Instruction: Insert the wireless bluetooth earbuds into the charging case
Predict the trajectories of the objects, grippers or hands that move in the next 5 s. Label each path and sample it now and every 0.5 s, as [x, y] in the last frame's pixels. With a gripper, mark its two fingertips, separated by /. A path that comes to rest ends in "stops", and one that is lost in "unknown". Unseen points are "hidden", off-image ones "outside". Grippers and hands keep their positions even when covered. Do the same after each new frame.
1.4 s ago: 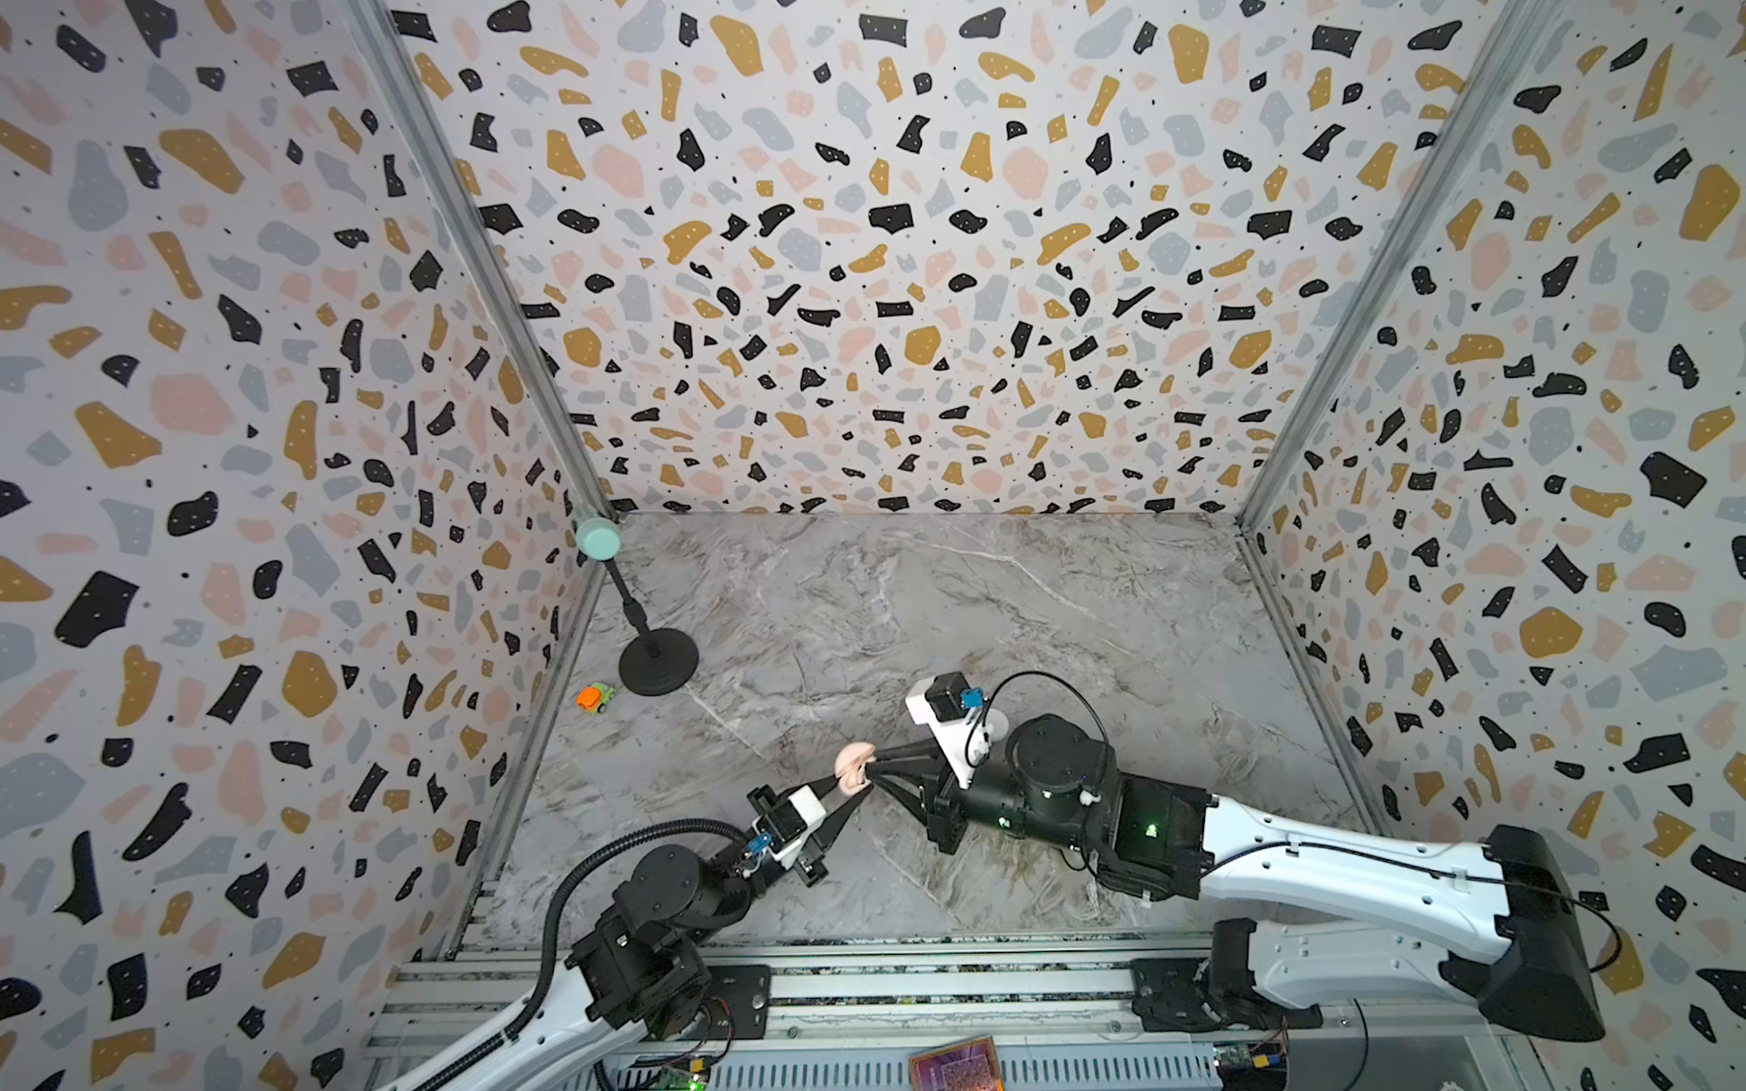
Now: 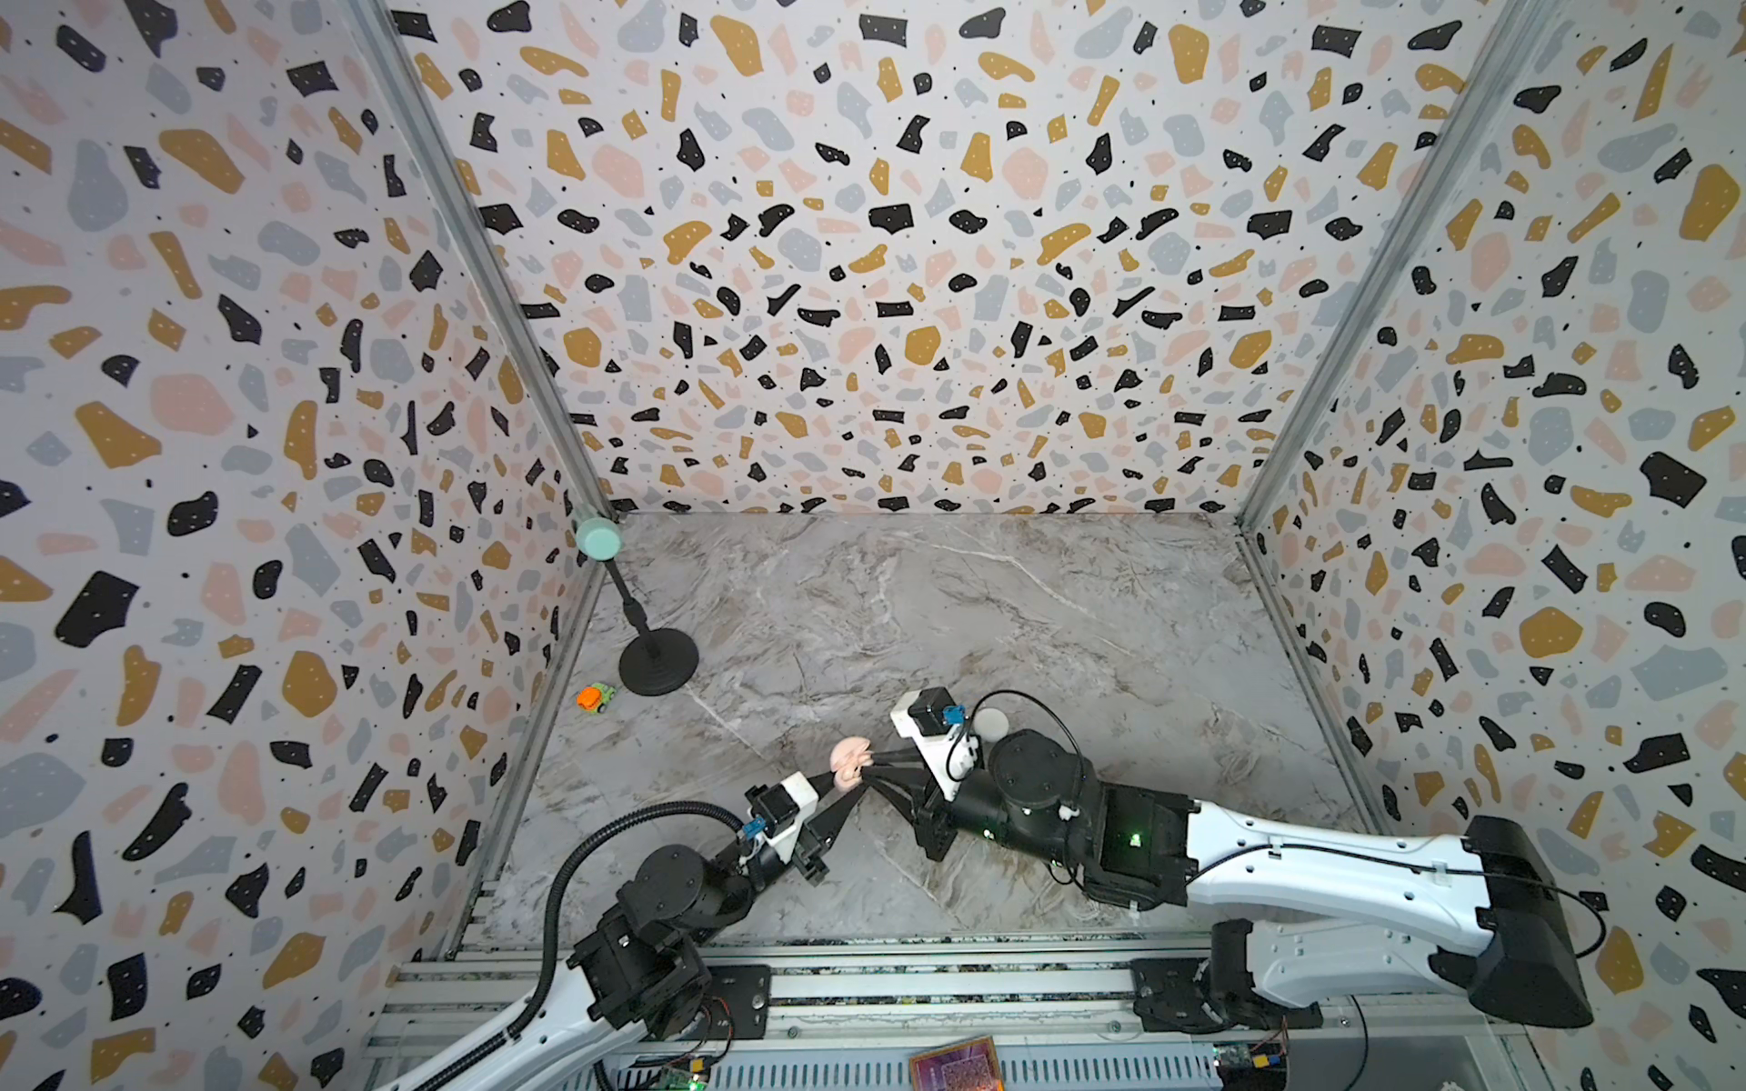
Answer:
pink charging case: [848, 761] [848, 759] [848, 758] [848, 758] [848, 758] [848, 758] [852, 762] [868, 780] [881, 798] [886, 802] [893, 815]
pink earbud: [859, 764] [858, 762] [857, 761] [857, 761] [857, 761] [855, 761] [859, 763] [876, 783] [885, 803] hidden hidden
left gripper: [832, 772]/[868, 783] [832, 772]/[866, 781] [832, 771]/[865, 780] [832, 769]/[865, 780] [832, 769]/[865, 780] [832, 769]/[865, 780] [835, 772]/[870, 783] [848, 788]/[887, 802] [864, 804]/[900, 825] stops
right gripper: [870, 756]/[859, 775] [869, 757]/[856, 780] [868, 760]/[852, 787] [868, 765]/[848, 796] [865, 769]/[844, 803] [859, 774]/[835, 806] [891, 730]/[860, 777] [936, 682]/[900, 728] [904, 743]/[891, 785] [893, 764]/[894, 810] [890, 784]/[901, 843]

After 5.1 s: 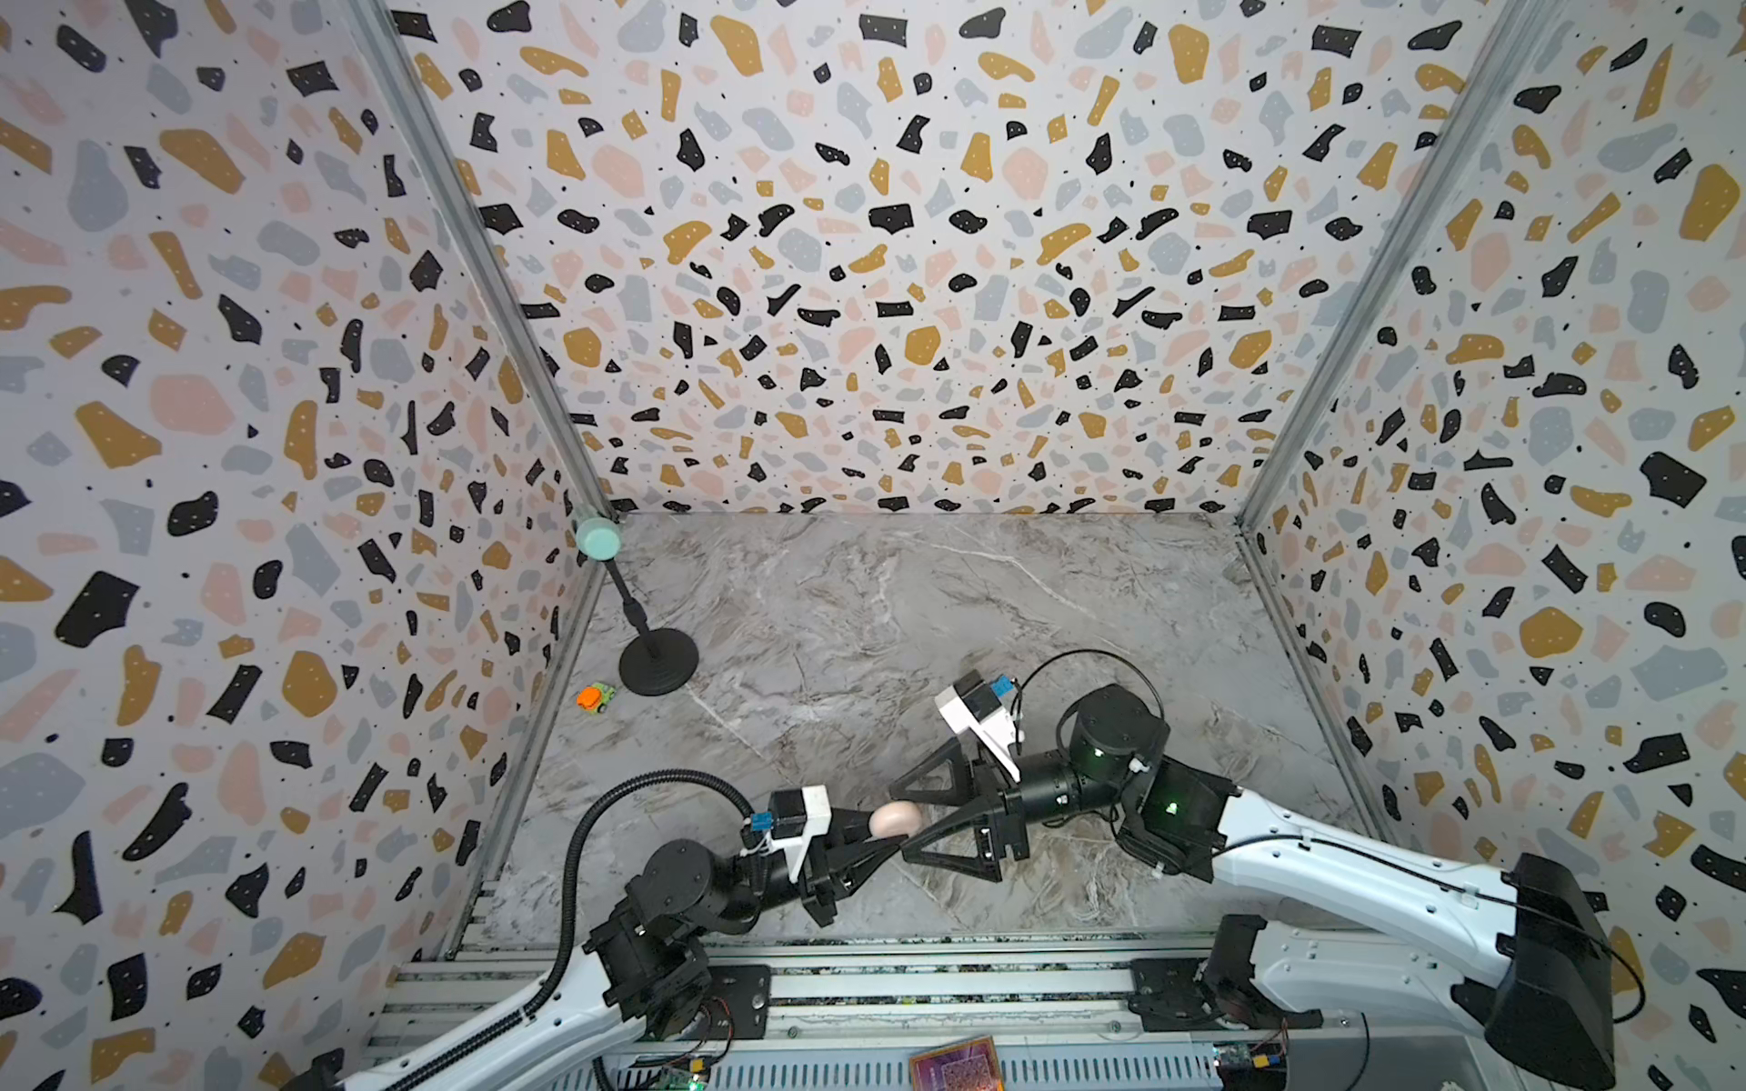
pink charging case: [895, 818] [895, 802] [902, 751] [910, 700] [918, 690] hidden hidden hidden [908, 698] stops
left gripper: [876, 813]/[903, 840] [878, 799]/[908, 821] [890, 751]/[916, 770] [901, 702]/[923, 719] [910, 686]/[931, 707] [903, 687]/[922, 712] [903, 687]/[922, 712] [901, 683]/[926, 712] [898, 677]/[916, 714] [902, 653]/[919, 689] [875, 647]/[896, 682]
right gripper: [889, 788]/[903, 851] [1037, 674]/[1026, 739] [1037, 687]/[1042, 754] [1037, 701]/[1058, 769] [1028, 708]/[1057, 774] [1020, 712]/[1050, 778] stops

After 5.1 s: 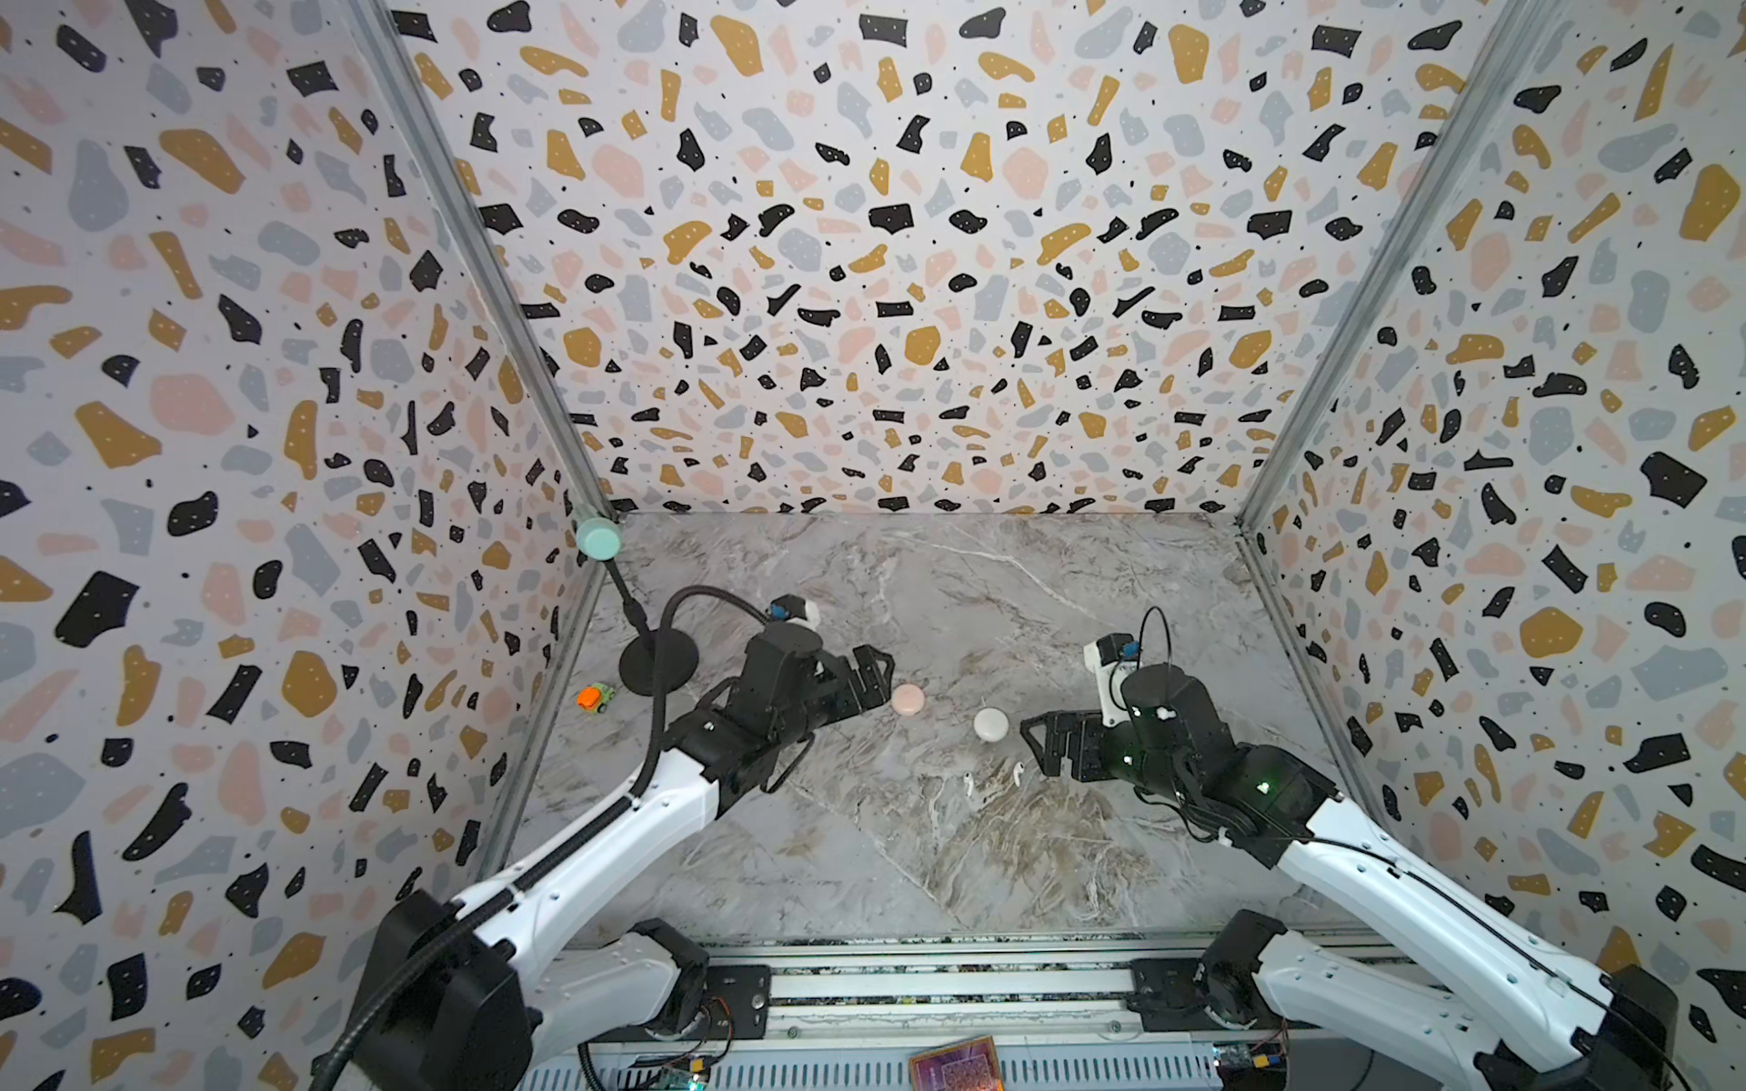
left gripper: [870, 646]/[892, 682] [860, 657]/[888, 694] [858, 668]/[890, 706] [909, 690]/[939, 720] [960, 712]/[988, 735] [969, 722]/[999, 739] [969, 720]/[1001, 737] [969, 720]/[1004, 734] [969, 723]/[1009, 731] [958, 734]/[1004, 731] [948, 730]/[994, 738]
right gripper: [1020, 723]/[1048, 775] [1022, 724]/[1048, 770] [1026, 723]/[1052, 765] [1053, 705]/[1081, 757] [1079, 687]/[1111, 749] [1098, 689]/[1131, 760] [1105, 695]/[1140, 769] [1110, 698]/[1148, 777] [1110, 708]/[1151, 785] stops

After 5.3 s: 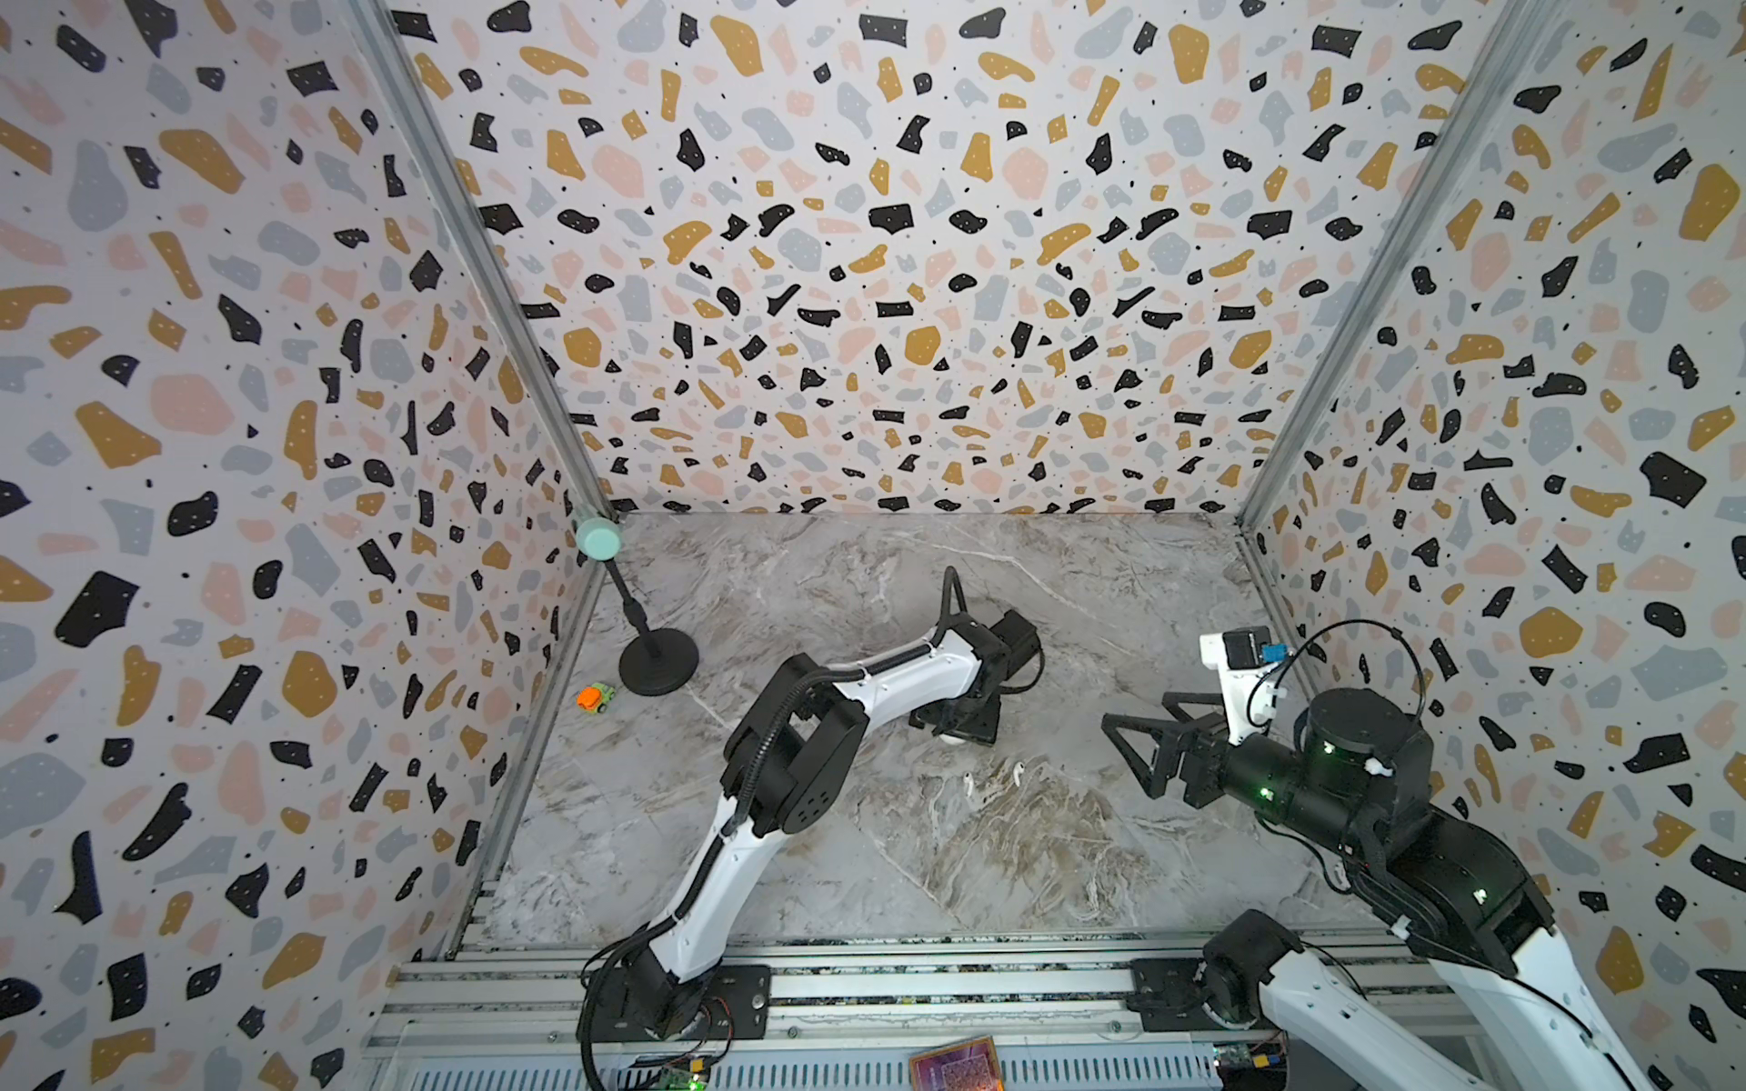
white charging case: hidden hidden hidden hidden [958, 704] [936, 754] [927, 773] stops
left gripper: [941, 728]/[988, 742] [941, 732]/[985, 736] [941, 734]/[982, 736] [933, 745]/[969, 758] [944, 696]/[969, 720] [930, 738]/[949, 773] [925, 754]/[941, 792] [925, 753]/[941, 791] [924, 749]/[944, 797] [923, 742]/[949, 808] [922, 735]/[954, 819]
right gripper: [1102, 717]/[1151, 796] [1101, 718]/[1151, 796] [1097, 720]/[1148, 796] [1088, 720]/[1143, 796] [1069, 720]/[1124, 788] [1019, 724]/[1077, 775] [972, 753]/[1026, 790] [950, 772]/[993, 810] [947, 770]/[983, 812] stops

